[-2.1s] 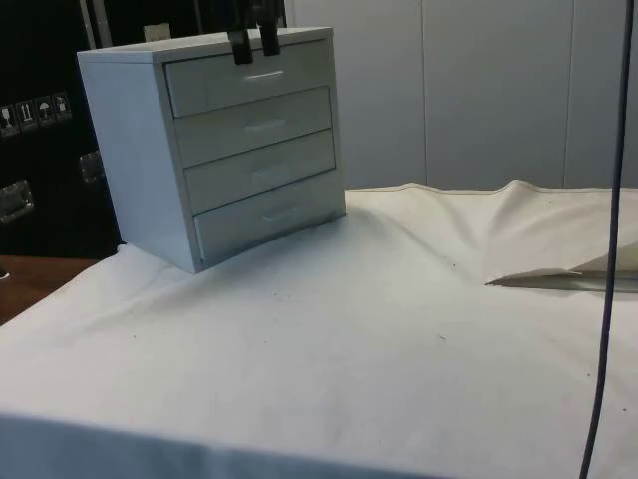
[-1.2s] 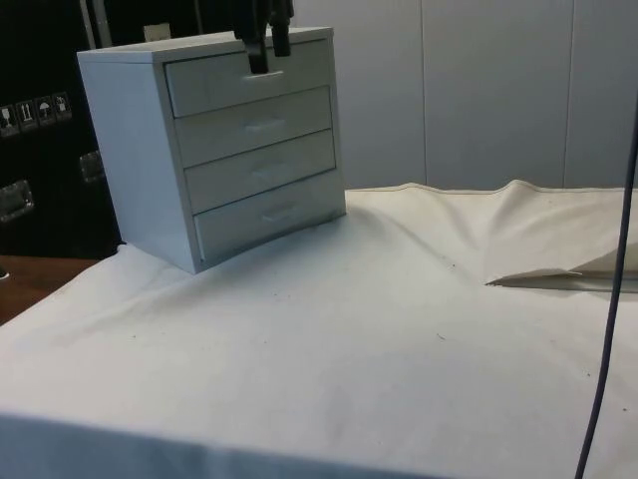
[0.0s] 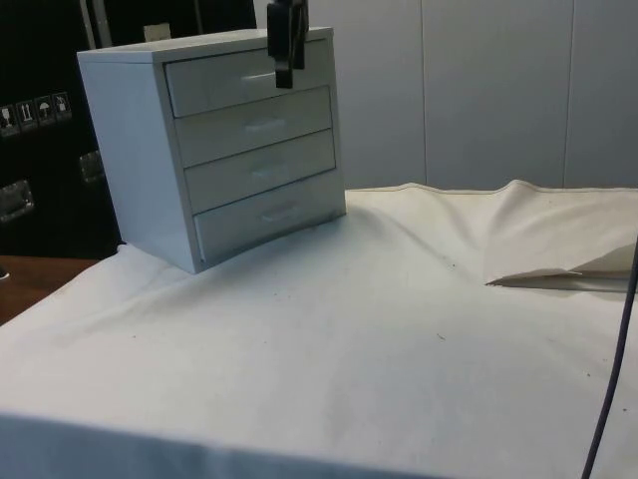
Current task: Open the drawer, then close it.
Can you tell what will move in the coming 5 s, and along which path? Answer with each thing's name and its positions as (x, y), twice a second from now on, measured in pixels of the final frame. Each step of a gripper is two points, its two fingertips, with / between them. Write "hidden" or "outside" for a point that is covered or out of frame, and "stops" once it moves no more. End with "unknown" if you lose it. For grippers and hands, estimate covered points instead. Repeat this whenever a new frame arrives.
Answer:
black two-finger gripper: (284, 87)/(297, 68) (276, 85)/(287, 65) (273, 84)/(279, 64) (274, 84)/(273, 62) (278, 81)/(271, 59) (282, 87)/(270, 63) (282, 92)/(266, 65) (282, 94)/(262, 66) (283, 93)/(258, 65) stops

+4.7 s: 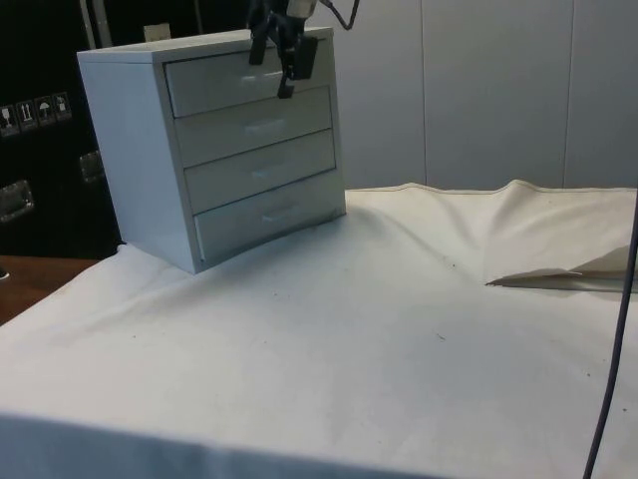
pale grey drawer with handle: (249, 78) (249, 78) (249, 78) (249, 78) (251, 79) (250, 77) (255, 73) (261, 75) (266, 77) (272, 78) (278, 79)
black two-finger gripper: (285, 97)/(255, 64) (288, 101)/(257, 66) (290, 106)/(259, 68) (287, 111)/(261, 78) (271, 96)/(265, 86) (267, 90)/(264, 84) (278, 84)/(275, 78) (290, 88)/(287, 82) (300, 91)/(297, 85) (315, 91)/(312, 85) (329, 91)/(326, 85)

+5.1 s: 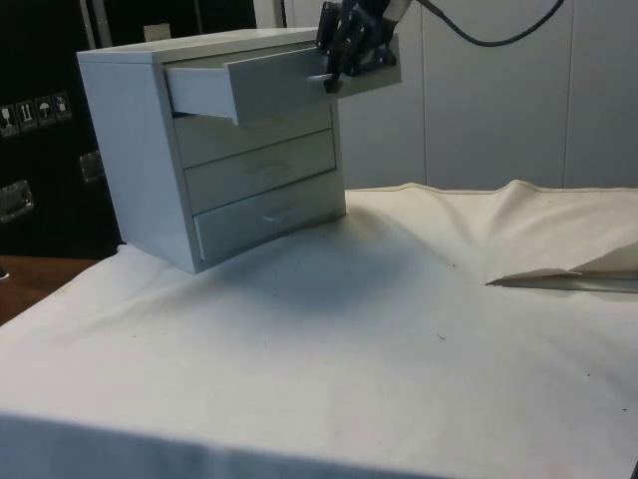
pale grey drawer with handle: (279, 79) (283, 78) (281, 113) stops
black two-finger gripper: (332, 91)/(329, 85) (337, 91)/(334, 85) (344, 100)/(324, 80) (360, 117)/(325, 83) (372, 138)/(327, 96) (378, 165)/(331, 125) (382, 171)/(337, 132) (372, 167)/(347, 145) (362, 156)/(352, 148) (352, 145)/(348, 142) (343, 137)/(339, 134)

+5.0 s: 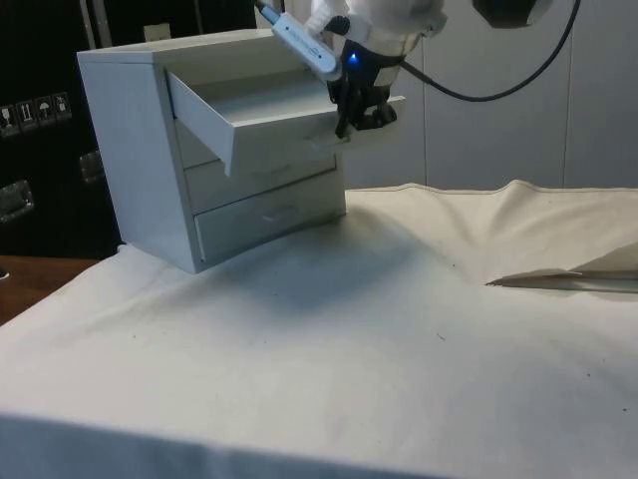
pale grey drawer with handle: (280, 115) (281, 112) (282, 107) (280, 102) (274, 94) (267, 86) (260, 82) (257, 80) (253, 79) stops
black two-finger gripper: (343, 137)/(339, 134) (338, 126)/(334, 123) (337, 118)/(333, 115) (333, 109)/(329, 106) (322, 100)/(318, 97) (308, 92)/(304, 89) (295, 87)/(291, 84) (286, 83)/(282, 80) (278, 80)/(274, 77) (267, 79)/(263, 76) (276, 78)/(272, 75)

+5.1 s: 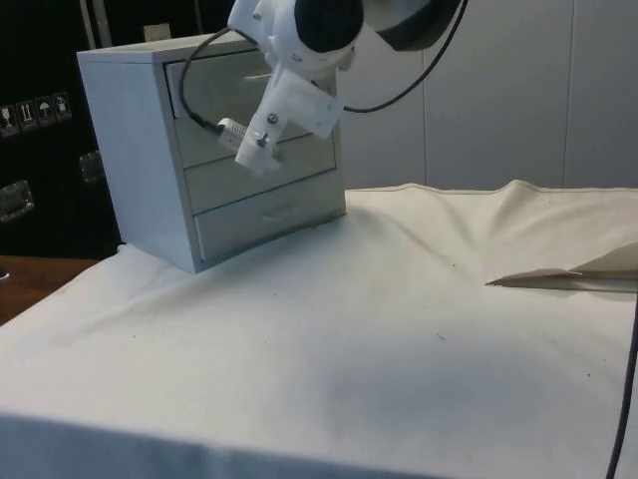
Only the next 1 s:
black two-finger gripper: (279, 78)/(275, 75) (295, 79)/(291, 76) (312, 83)/(308, 80)

